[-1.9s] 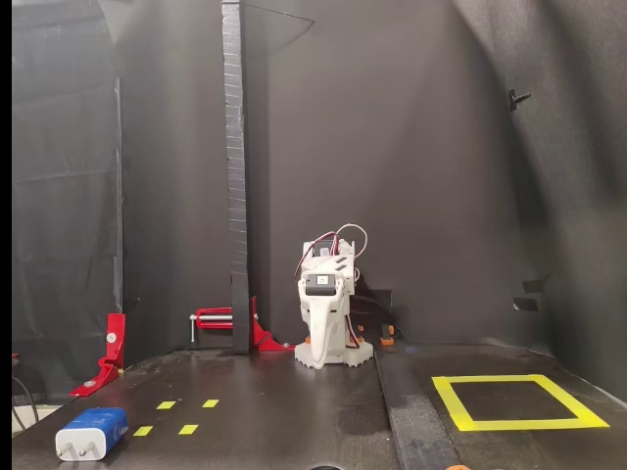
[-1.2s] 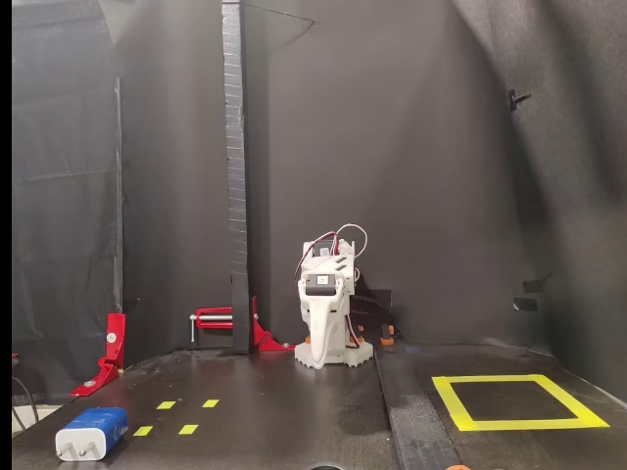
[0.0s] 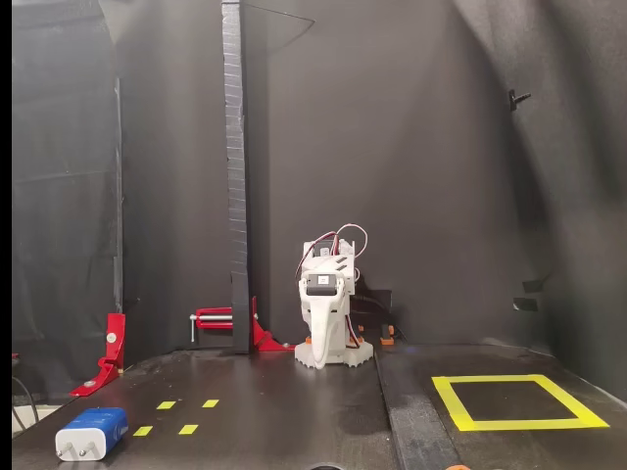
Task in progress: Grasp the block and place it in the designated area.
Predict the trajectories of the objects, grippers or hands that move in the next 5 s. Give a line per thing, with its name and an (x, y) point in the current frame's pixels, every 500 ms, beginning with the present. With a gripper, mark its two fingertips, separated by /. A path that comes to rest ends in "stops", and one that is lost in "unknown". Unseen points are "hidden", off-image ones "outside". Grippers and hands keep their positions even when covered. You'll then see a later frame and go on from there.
gripper: (322, 372)/(322, 372) (322, 372)/(322, 372) (317, 314)/(317, 314) (313, 257)/(313, 257) (271, 258)/(271, 258) (198, 271)/(198, 271) (191, 274)/(191, 274) (158, 256)/(158, 256) (85, 298)/(85, 298) (98, 335)/(98, 335) (92, 348)/(92, 348)

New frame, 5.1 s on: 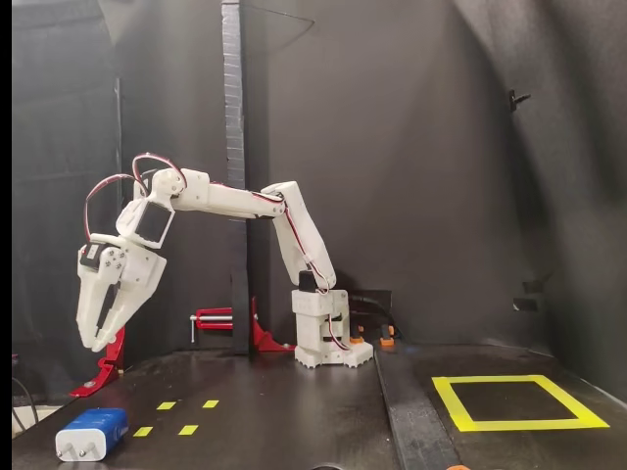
gripper: (89, 350)/(89, 350) (86, 350)/(86, 350) (69, 346)/(69, 346) (88, 351)/(88, 351) (80, 352)/(119, 365) (79, 345)/(148, 368) (74, 385)/(144, 405) (65, 423)/(136, 444) (61, 446)/(135, 467) (59, 447)/(131, 468) (60, 449)/(108, 463)

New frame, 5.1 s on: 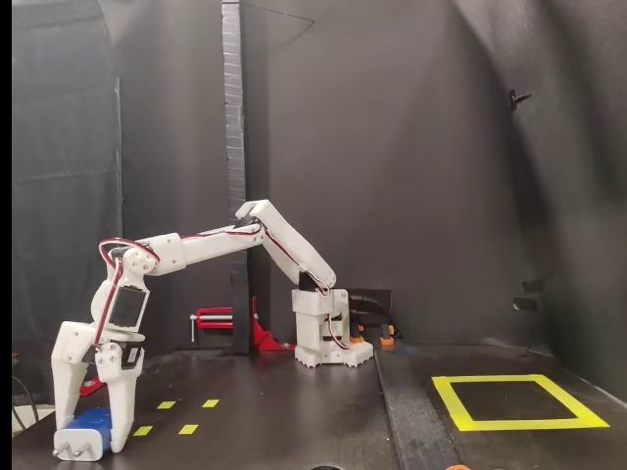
blue and white charger block: (88, 434) (87, 433) (99, 423) (130, 385) (167, 328) (197, 326) (219, 328) (248, 334) (327, 334) (428, 330) (467, 324)
gripper: (61, 450)/(105, 463) (71, 455)/(113, 465) (78, 439)/(118, 450) (102, 388)/(143, 396) (145, 337)/(185, 343) (186, 322)/(226, 325) (202, 342)/(242, 346) (216, 345)/(257, 349) (309, 352)/(355, 351) (405, 346)/(449, 343) (451, 335)/(491, 332)

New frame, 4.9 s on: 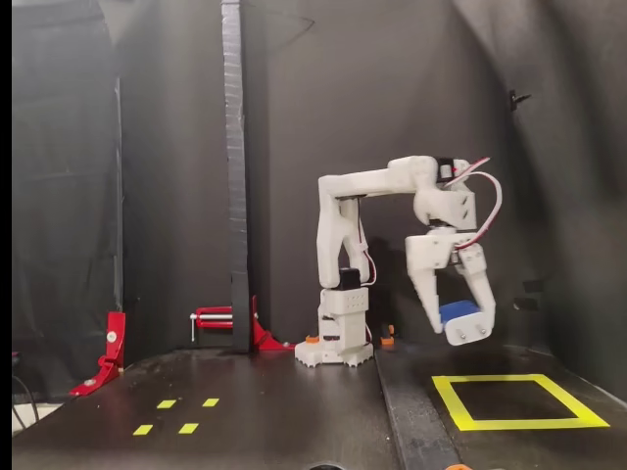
blue and white charger block: (465, 323) (474, 326) (482, 356) (491, 375) (496, 386) stops
gripper: (445, 336)/(485, 332) (453, 339)/(492, 336) (461, 365)/(500, 367) (473, 391)/(513, 395) (475, 398)/(514, 402) (471, 395)/(528, 402) (468, 389)/(541, 399) (461, 353)/(535, 357) (453, 325)/(527, 324) (453, 332)/(490, 331) (457, 330)/(457, 330)

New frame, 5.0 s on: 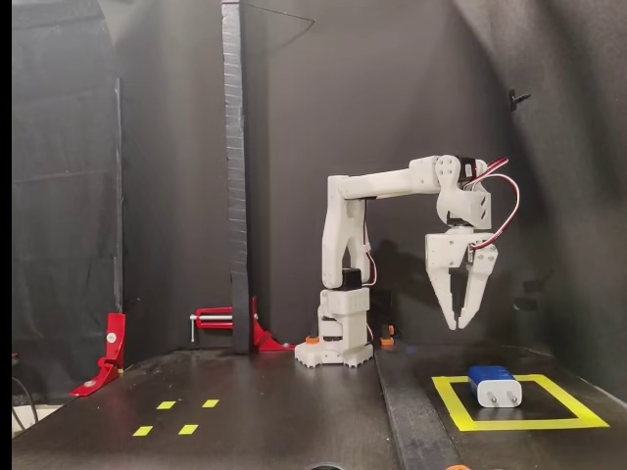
gripper: (457, 330)/(457, 330) (463, 330)/(463, 330) (440, 337)/(440, 337) (350, 355)/(350, 355) (324, 352)/(324, 352) (320, 309)/(320, 309) (318, 308)/(318, 308) (320, 336)/(320, 336) (326, 370)/(326, 370) stops

